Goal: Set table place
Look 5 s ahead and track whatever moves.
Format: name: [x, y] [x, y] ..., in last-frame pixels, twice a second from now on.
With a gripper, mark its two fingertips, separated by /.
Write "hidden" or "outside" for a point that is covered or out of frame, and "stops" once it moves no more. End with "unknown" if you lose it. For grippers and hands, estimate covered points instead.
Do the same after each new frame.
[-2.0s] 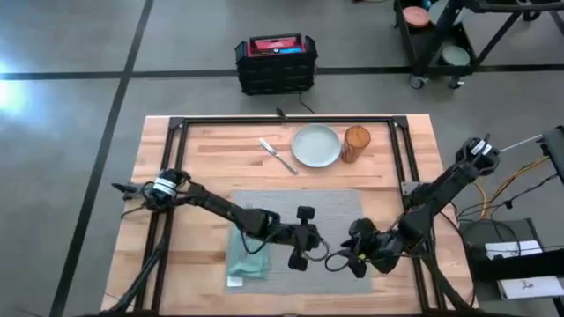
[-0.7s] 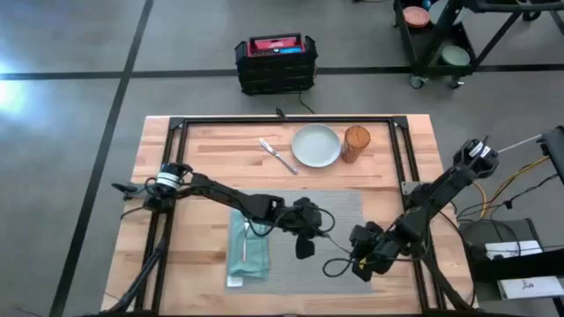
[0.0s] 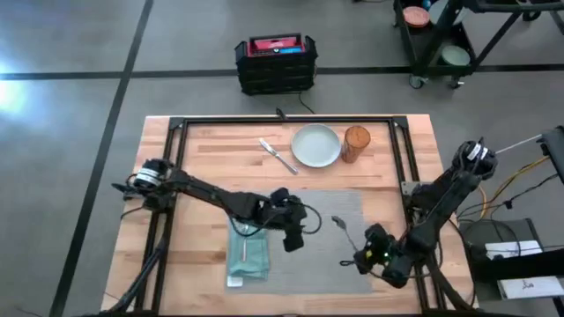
silver spoon: [347, 235] [350, 234] [353, 227] [353, 229] [355, 232] [360, 234] stops
left gripper: [300, 231]/[306, 215] [300, 235]/[304, 219] [300, 236]/[305, 220] [302, 236]/[306, 220] [302, 237]/[307, 221] [302, 237]/[307, 221] [295, 228]/[300, 212] [280, 210]/[286, 195] [270, 201]/[276, 186] [259, 190]/[264, 176] [248, 180]/[252, 166]
right gripper: [354, 250]/[357, 248] [353, 250]/[357, 248] [357, 243]/[360, 241] [355, 246]/[358, 244] [354, 248]/[358, 246] [358, 250]/[363, 247] [344, 240]/[351, 233] [319, 211]/[322, 201] [301, 188]/[304, 177] [288, 176]/[292, 165] [275, 164]/[279, 152]

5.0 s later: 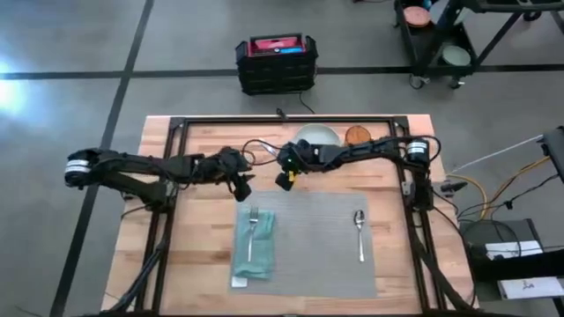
silver table knife: [279, 156] [281, 158] [282, 159] [283, 160] [286, 172] [286, 180] [287, 181] [287, 182] [286, 179] stops
right gripper: [275, 164]/[279, 152] [278, 165]/[284, 155] [282, 165]/[288, 158] [285, 165]/[288, 162] [285, 174]/[288, 171] [282, 172]/[285, 161] [280, 178]/[284, 167] [281, 184]/[285, 173] [284, 181]/[287, 176] stops

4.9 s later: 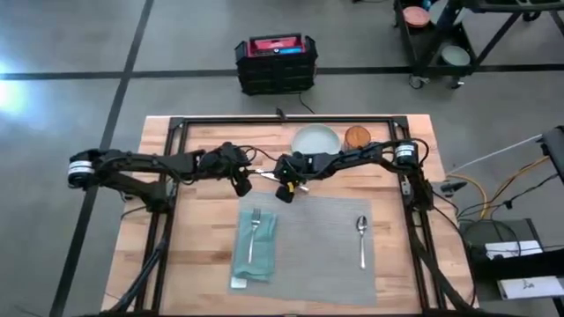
left gripper: [249, 174]/[252, 162] [249, 174]/[252, 162] [250, 174]/[253, 162] [251, 174]/[253, 162] [251, 174]/[253, 162] [251, 174]/[253, 162] [251, 174]/[253, 162] [252, 175]/[254, 163] [259, 178]/[261, 164] [270, 178]/[272, 164] [272, 180]/[274, 166]
right gripper: [282, 181]/[285, 178] [281, 183]/[285, 176] [278, 181]/[281, 171] [280, 186]/[284, 174] [281, 186]/[284, 177] [281, 185]/[284, 179] [281, 183]/[284, 179] [283, 181]/[286, 177] [286, 181]/[289, 178] [291, 183]/[293, 180] [293, 184]/[295, 180]

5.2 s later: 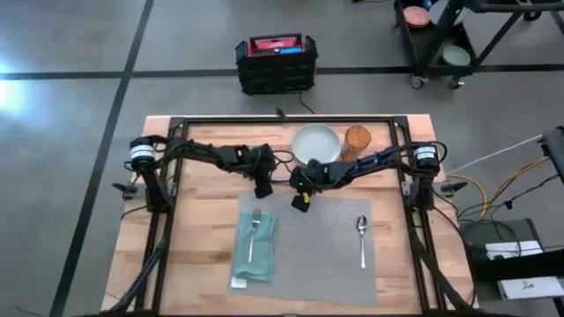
silver table knife: [291, 182] [288, 181] [288, 179] [288, 177] [288, 174] [287, 172] [282, 172] [276, 171] stops
right gripper: [293, 184]/[295, 180] [292, 183]/[293, 180] [291, 180]/[291, 177] [291, 178]/[289, 174] [290, 175]/[288, 171] [289, 172]/[287, 169] [285, 171]/[282, 169] [279, 170]/[276, 167] [284, 177]/[284, 168] [286, 180]/[287, 169] [288, 182]/[289, 170]

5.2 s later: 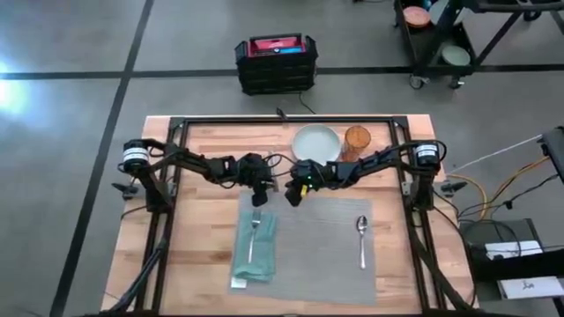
silver table knife: [273, 171] [274, 172] [275, 173] [277, 173] [278, 173] [280, 177] [281, 180] [279, 180] [278, 179] [274, 173] [269, 171]
left gripper: [271, 186]/[271, 174] [271, 173]/[273, 165] [269, 169]/[272, 162] [270, 167]/[273, 161] [271, 166]/[274, 160] [266, 173]/[269, 166] [261, 181]/[264, 174] stops
right gripper: [288, 182]/[290, 171] [277, 185]/[279, 174] [276, 185]/[280, 175] [278, 184]/[282, 176] [279, 183]/[283, 177] [282, 182]/[285, 177] [282, 182]/[283, 178] [281, 182]/[281, 177] [284, 179]/[284, 175] [281, 171]/[278, 167] [276, 166]/[272, 163]

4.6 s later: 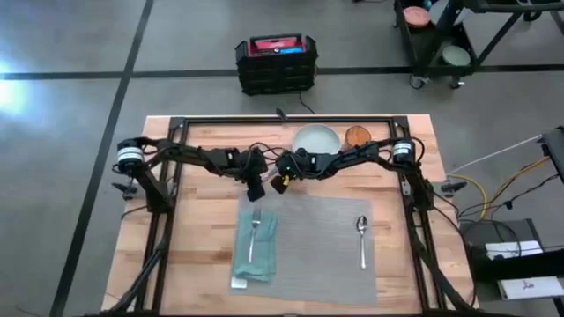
left gripper: [261, 182]/[263, 176] [263, 182]/[265, 176] [264, 176]/[266, 169] [263, 170]/[266, 163] [263, 164]/[265, 157] [262, 162]/[265, 155] [261, 162]/[263, 155] [260, 164]/[263, 157] stops
right gripper: [279, 169]/[277, 166] [275, 166]/[271, 162] [271, 162]/[271, 154] [268, 170]/[269, 161] [265, 179]/[268, 169] [265, 180]/[268, 169] [267, 176]/[270, 165] [269, 173]/[272, 163] [270, 175]/[272, 164] [266, 171]/[269, 162] [265, 170]/[268, 164]

